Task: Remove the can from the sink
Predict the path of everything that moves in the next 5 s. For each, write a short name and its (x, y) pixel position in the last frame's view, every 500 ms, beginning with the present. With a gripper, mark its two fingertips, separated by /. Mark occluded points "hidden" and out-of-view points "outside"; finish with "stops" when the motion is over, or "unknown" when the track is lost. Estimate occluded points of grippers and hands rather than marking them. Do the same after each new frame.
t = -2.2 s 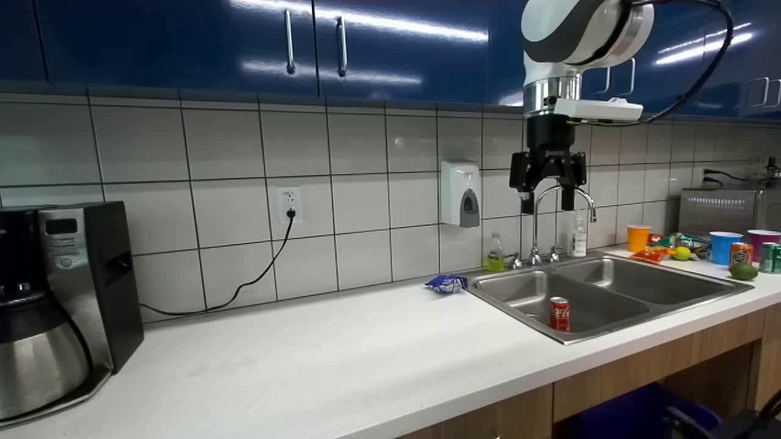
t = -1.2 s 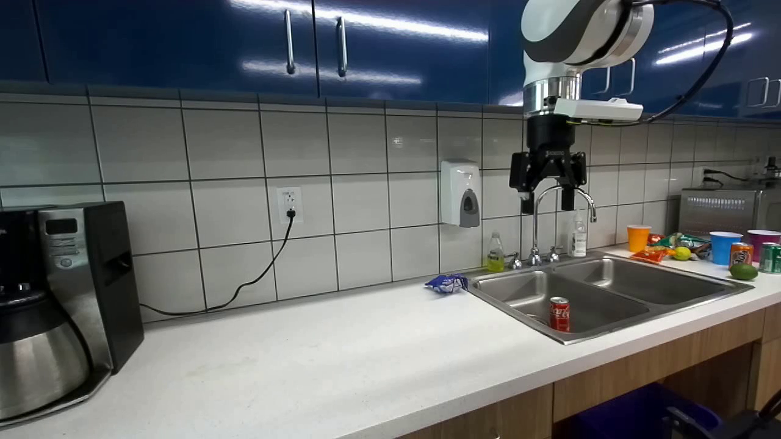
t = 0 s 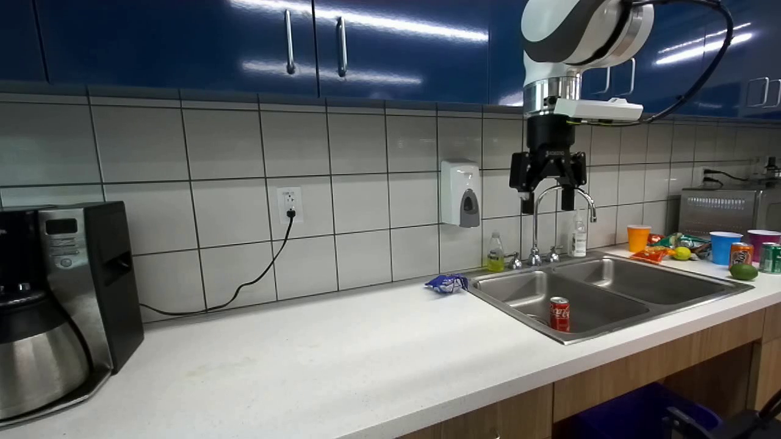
gripper: (565, 210)/(530, 213) (565, 216)/(530, 220) (575, 238)/(539, 240) (591, 250)/(555, 251) (602, 259)/(567, 260) (599, 268)/(566, 270) (585, 281)/(555, 284) (574, 293)/(545, 296) (577, 298)/(549, 300) stops

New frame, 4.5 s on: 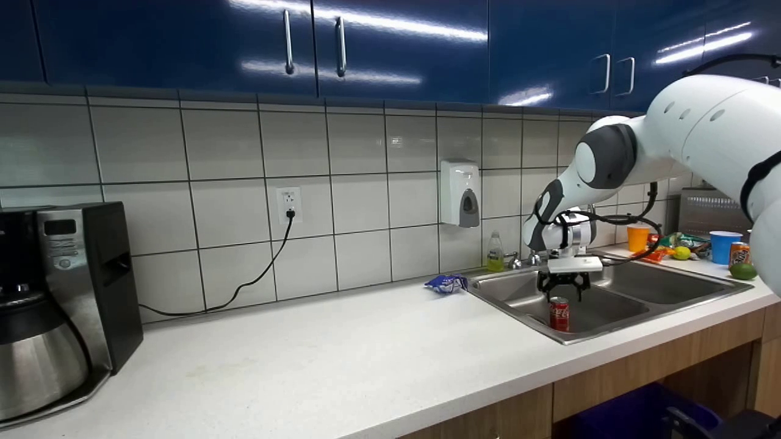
red Coca-Cola can: (559, 316) (559, 316) (559, 316) (556, 312) (552, 305) (548, 298) (544, 282) (540, 281) (529, 291) (515, 300) (511, 310)
gripper: (578, 300)/(550, 302) (576, 303)/(548, 306) (575, 306)/(548, 308) (574, 308)/(547, 310) (568, 310)/(550, 312) (559, 299)/(541, 301) (552, 278)/(534, 279) (550, 276)/(531, 279) (538, 286)/(518, 290) (521, 294)/(502, 299) (520, 302)/(500, 308)

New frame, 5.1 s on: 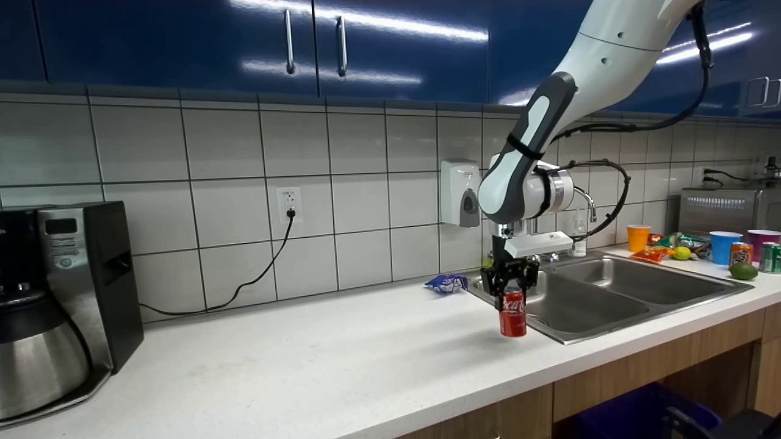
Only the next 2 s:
gripper: (520, 303)/(500, 309) (516, 310)/(496, 316) (518, 311)/(492, 318) (516, 303)/(487, 311) (513, 286)/(484, 294)

